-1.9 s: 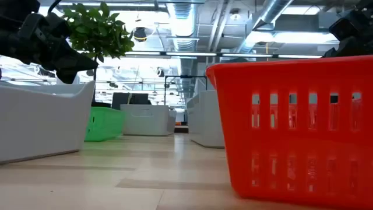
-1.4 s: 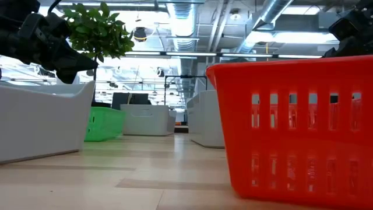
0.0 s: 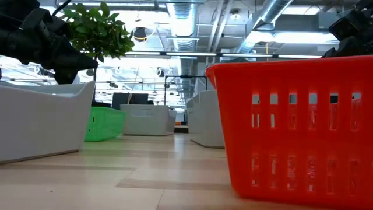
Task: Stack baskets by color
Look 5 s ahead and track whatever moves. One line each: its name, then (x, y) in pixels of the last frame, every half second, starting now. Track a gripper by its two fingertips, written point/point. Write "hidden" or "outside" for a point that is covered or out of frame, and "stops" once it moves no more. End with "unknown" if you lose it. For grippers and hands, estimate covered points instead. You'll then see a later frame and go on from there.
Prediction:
robot's left gripper: (97, 62)/(97, 62) (102, 51)/(102, 51) (104, 35)/(103, 29) outside outside outside (127, 1)/outside (141, 32)/(147, 24) (129, 36)/(135, 28) (130, 33)/(136, 24) (130, 33)/(136, 25)
robot's right gripper: (313, 67)/(309, 69) (305, 72)/(302, 71) (294, 32)/(292, 34) outside outside outside (275, 5)/(285, 12) (281, 46)/(293, 47) (317, 84)/(332, 82) (332, 115)/(349, 112) (339, 122)/(344, 121)

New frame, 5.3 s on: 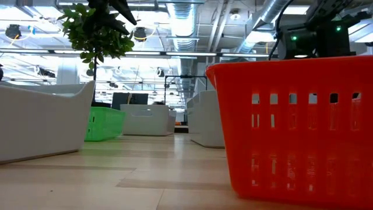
red slotted basket: (319, 128) (289, 117) (258, 105) (233, 96) hidden hidden hidden hidden hidden (230, 101) hidden
robot's right gripper: (340, 122)/(342, 121) (306, 77)/(306, 77) (245, 68)/(245, 69) (234, 87)/(235, 87) (234, 97)/(235, 98) (236, 98)/(238, 99) (232, 97)/(240, 100) (237, 92)/(245, 95) (235, 108)/(245, 111) (235, 100)/(235, 100) (235, 111)/(235, 111)

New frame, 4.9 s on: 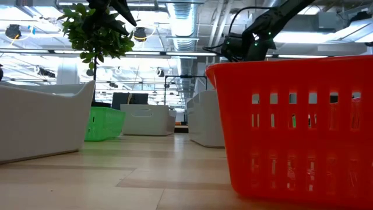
red slotted basket: (298, 132) (298, 132) (298, 132) (298, 132) (298, 132) (295, 130) (285, 120) (291, 91) (265, 27) (245, 69) (237, 97)
robot's right gripper: (234, 109)/(235, 110) (232, 116)/(238, 118) (231, 103)/(242, 107) (260, 103)/(271, 104) (292, 47)/(314, 58) (326, 80)/outside (308, 108)/(347, 123) (314, 116)/(317, 117) (264, 48)/(265, 49) (245, 71)/(245, 71) (235, 99)/(235, 99)

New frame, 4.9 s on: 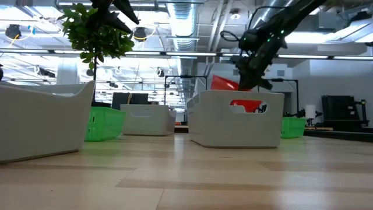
red slotted basket: (237, 94) (237, 108) (236, 119) stops
green slotted basket: hidden hidden hidden hidden hidden hidden hidden hidden (353, 124) (331, 114) (305, 109)
robot's right gripper: (236, 95)/(236, 96) (234, 107)/(235, 108) (230, 90)/(236, 95) (272, 83)/(280, 86) (358, 42)/outside outside outside outside outside (331, 68)/(331, 68) (300, 70)/(301, 70)

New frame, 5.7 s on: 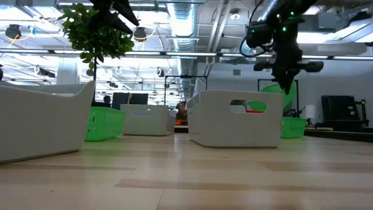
green slotted basket: (269, 102) (273, 114) (274, 116) (280, 122) (281, 124) stops
white bin with handles: (235, 119) (235, 119) (235, 119) (235, 119) (235, 119) (235, 119) (235, 119) (235, 119) (213, 90) (191, 62) (169, 53)
robot's left gripper: (133, 33)/(139, 25) (133, 33)/(139, 25) (133, 32)/(139, 25) (134, 32)/(140, 25) (135, 30)/(140, 21) (123, 40)/(129, 32) (123, 41)/(129, 33) (123, 41)/(128, 33) (123, 42)/(129, 34) (122, 41)/(128, 34) (113, 21)/(119, 14)
robot's right gripper: (286, 94)/(287, 94) (289, 109)/(290, 109) (288, 110)/(291, 111) (287, 108)/(297, 111) (260, 79)/(274, 86) (263, 87)/(280, 95) (254, 106)/(271, 109) (252, 124)/(269, 123) (264, 133)/(264, 133) (223, 67)/(223, 67) (175, 73)/(175, 73)

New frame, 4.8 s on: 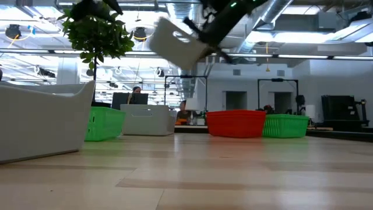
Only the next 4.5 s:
white bin with handles: (178, 44) (156, 67) (151, 85) (154, 90) (150, 93) (145, 98) (139, 104) (140, 110) stops
robot's left gripper: (117, 23)/(123, 16) (113, 21)/(119, 14) (113, 22)/(118, 15) (113, 22)/(118, 15) (113, 22)/(118, 15) (113, 22)/(118, 15) (112, 22)/(118, 15) (106, 29)/(111, 23) (71, 35)/(76, 26) (45, 31)/(53, 17)
robot's right gripper: (188, 63)/(188, 63) (164, 87)/(164, 87) (172, 101)/(172, 101) (174, 103)/(174, 103) (169, 100)/(174, 103) (159, 92)/(168, 99) (156, 83)/(165, 91) (165, 70)/(174, 78) (216, 44)/(228, 52) (267, 37)/(278, 42)

